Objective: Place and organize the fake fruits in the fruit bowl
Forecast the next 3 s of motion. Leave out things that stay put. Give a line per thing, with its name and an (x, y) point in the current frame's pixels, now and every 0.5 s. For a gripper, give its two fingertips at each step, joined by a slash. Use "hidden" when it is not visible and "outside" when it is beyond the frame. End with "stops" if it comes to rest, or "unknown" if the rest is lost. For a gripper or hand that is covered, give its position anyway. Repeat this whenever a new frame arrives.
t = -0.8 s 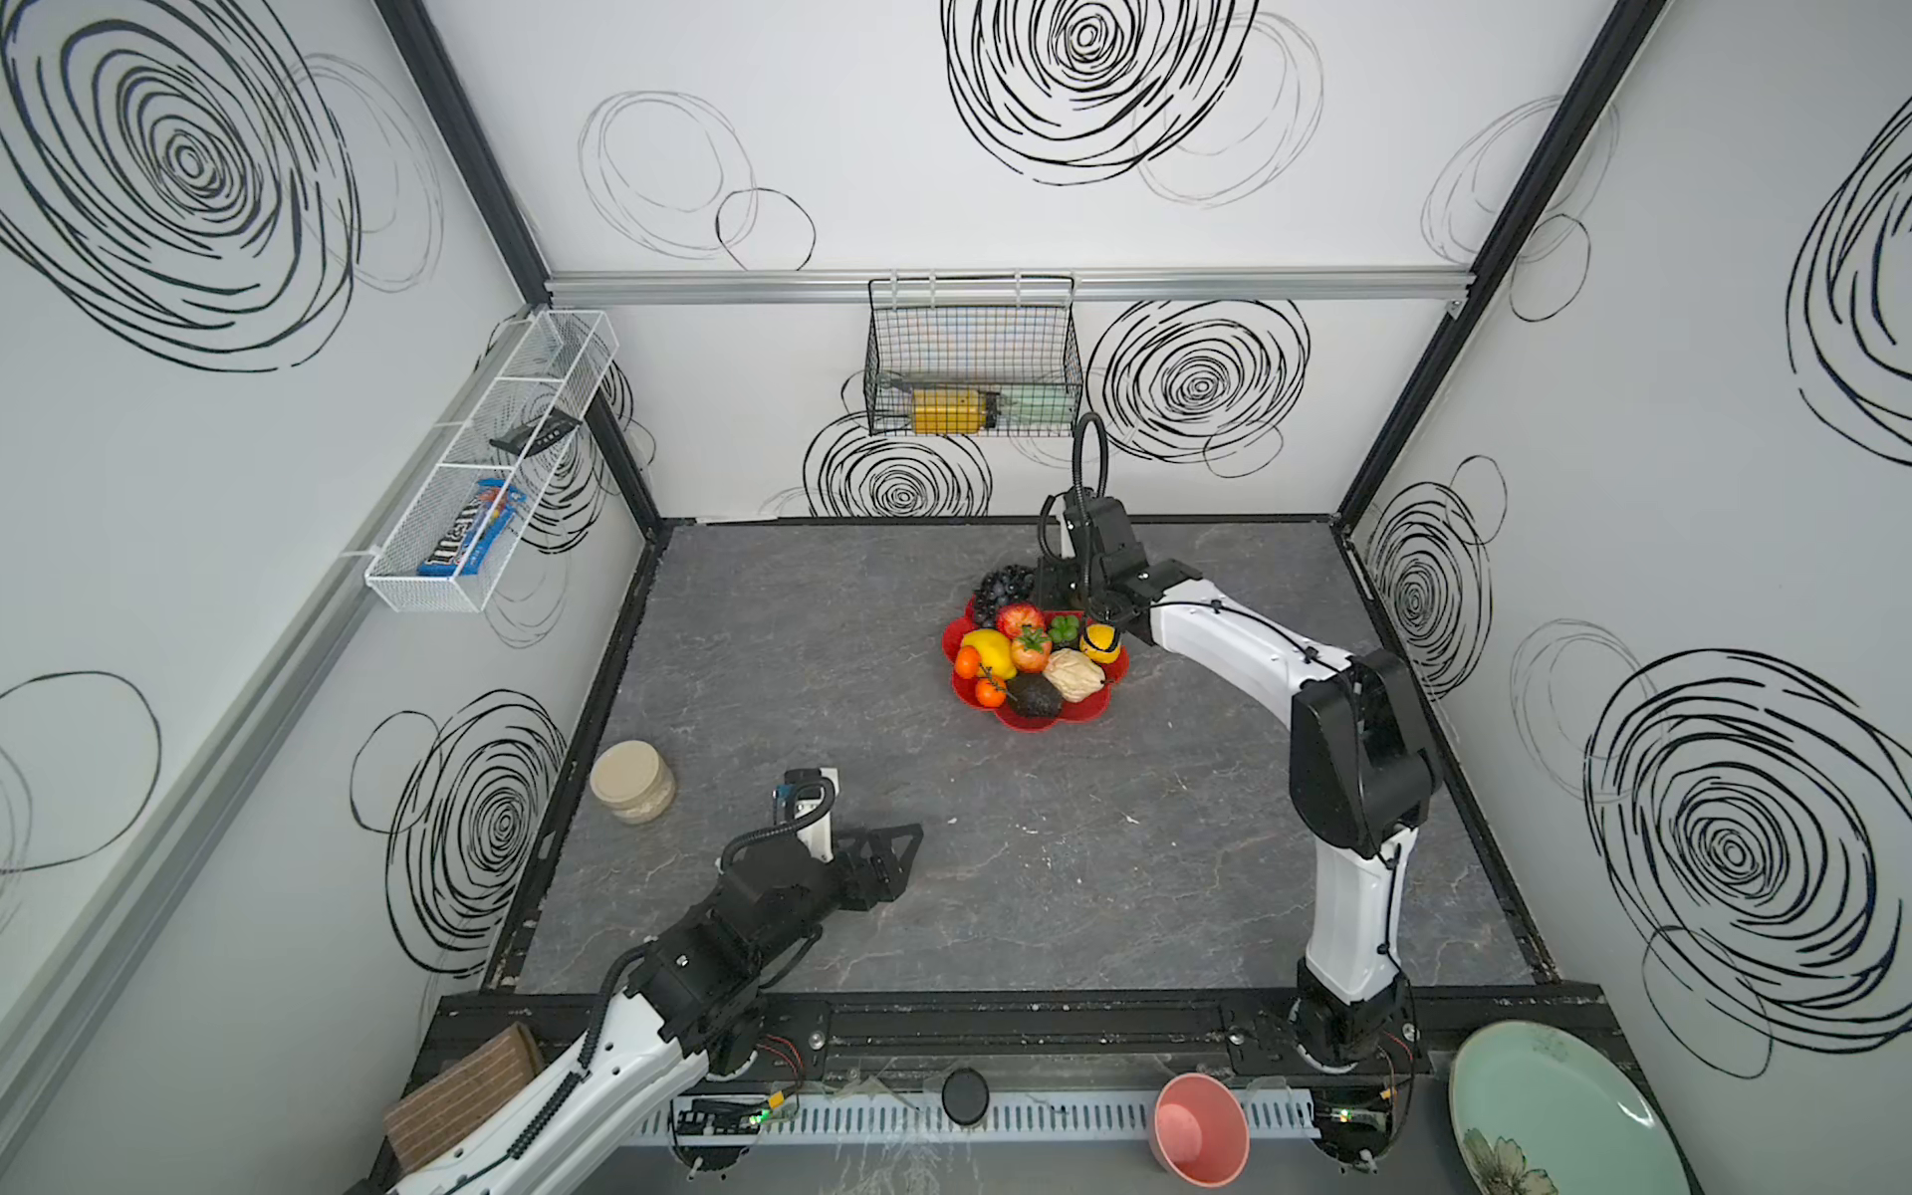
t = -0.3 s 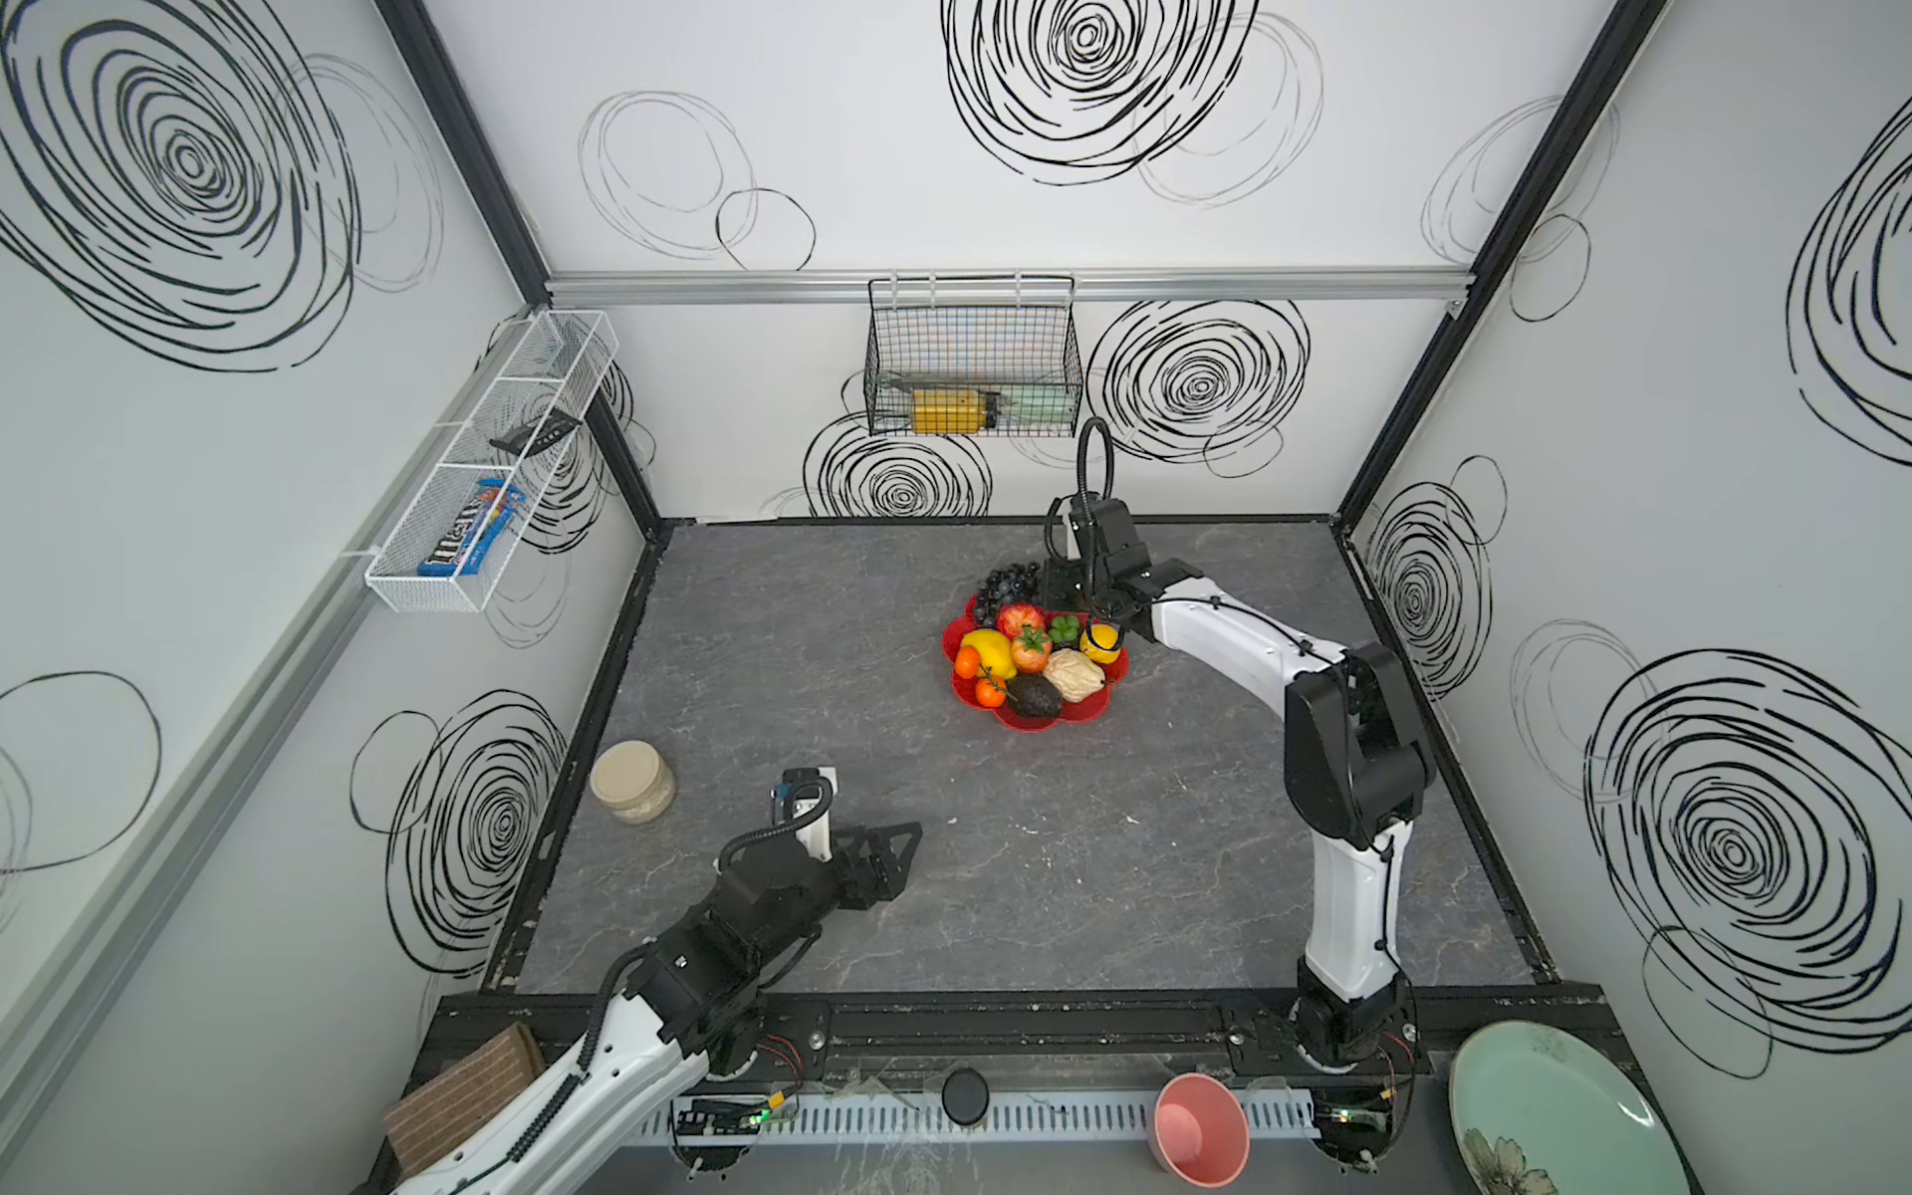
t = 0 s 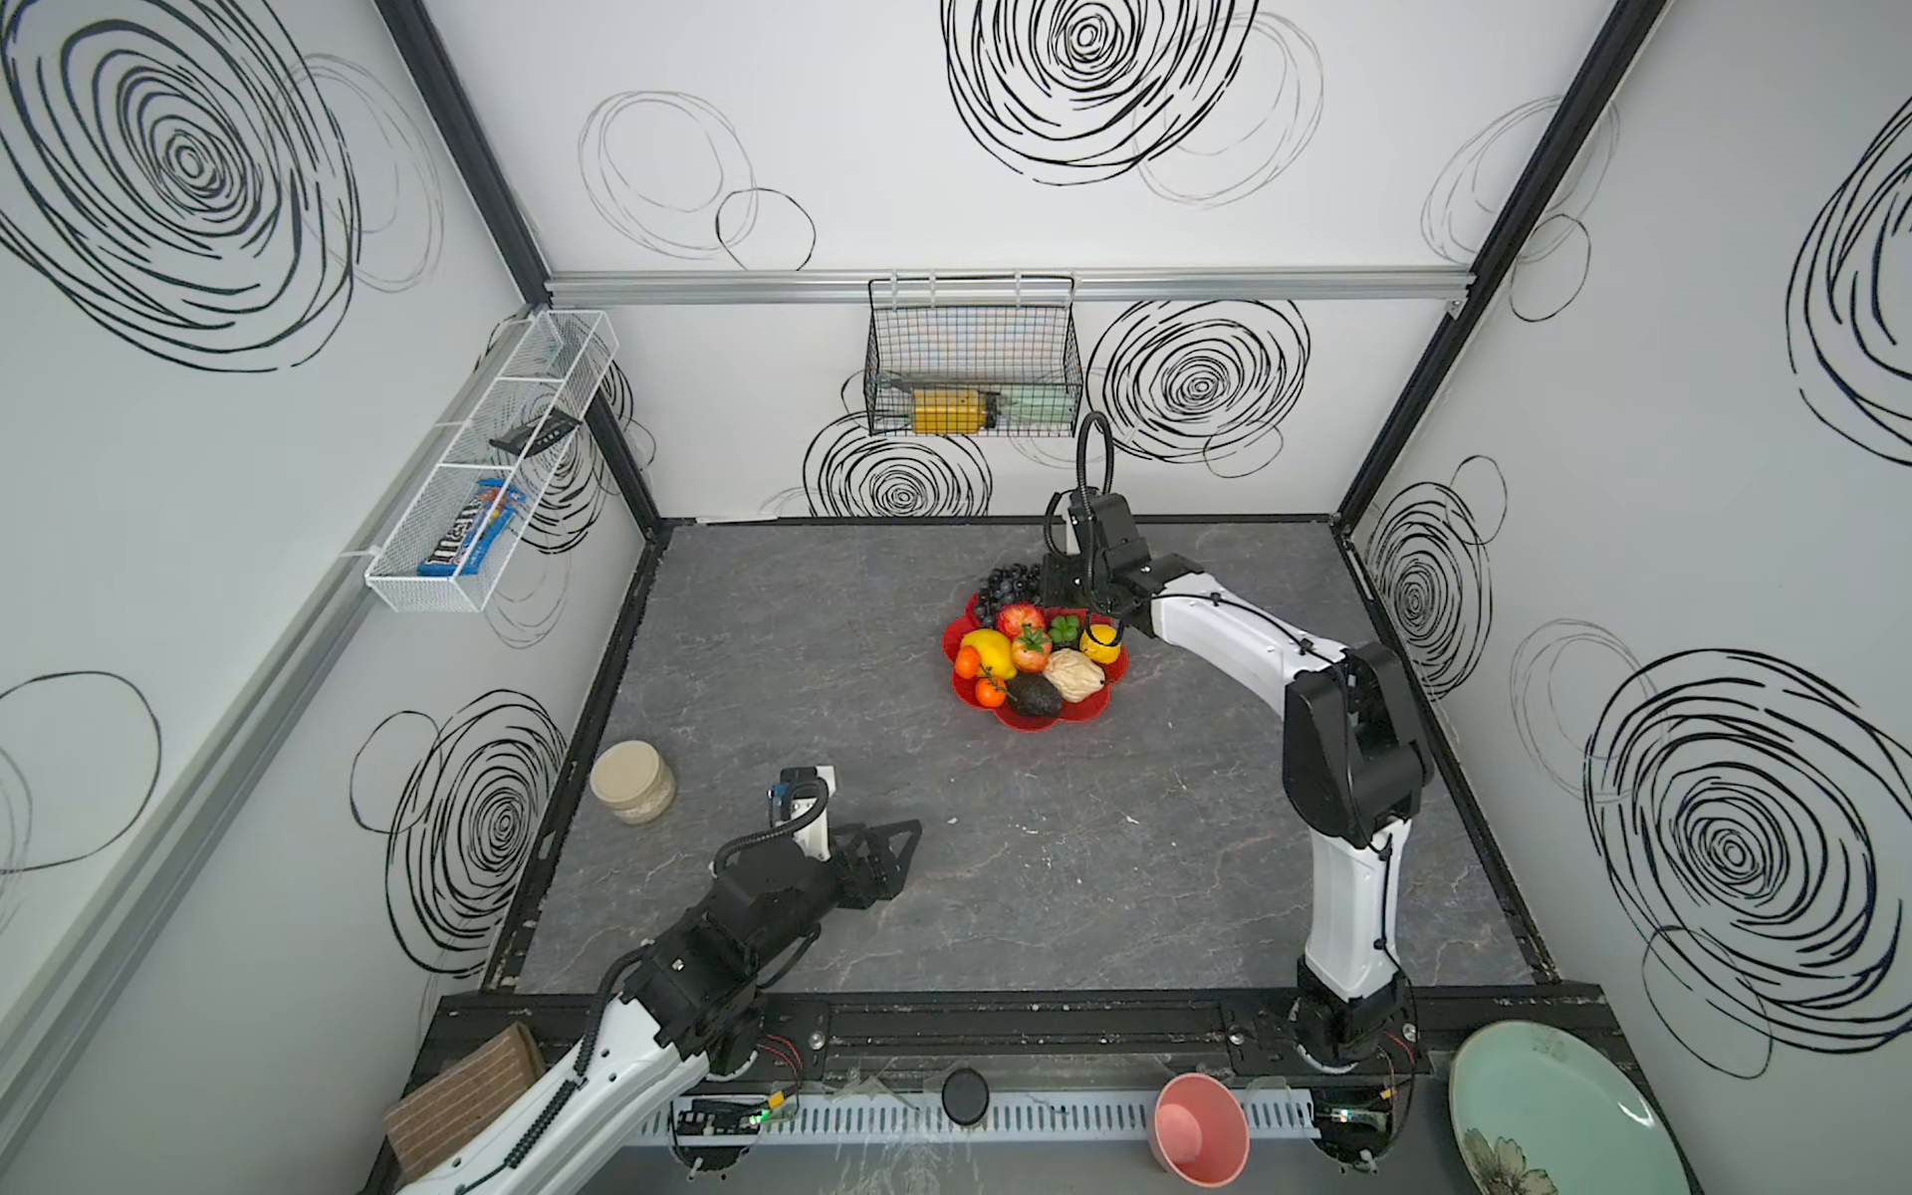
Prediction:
robot's left gripper: (865, 828)/(919, 827) (850, 762)/(910, 760) (822, 676)/(899, 670) (761, 684)/(841, 681) (738, 701)/(813, 701) (726, 679)/(801, 671) (726, 680)/(801, 671)
robot's right gripper: (1046, 573)/(1062, 574) (1068, 550)/(1111, 552) (1232, 599)/(1307, 617) (1260, 696)/(1339, 722) (1241, 685)/(1319, 698) stops

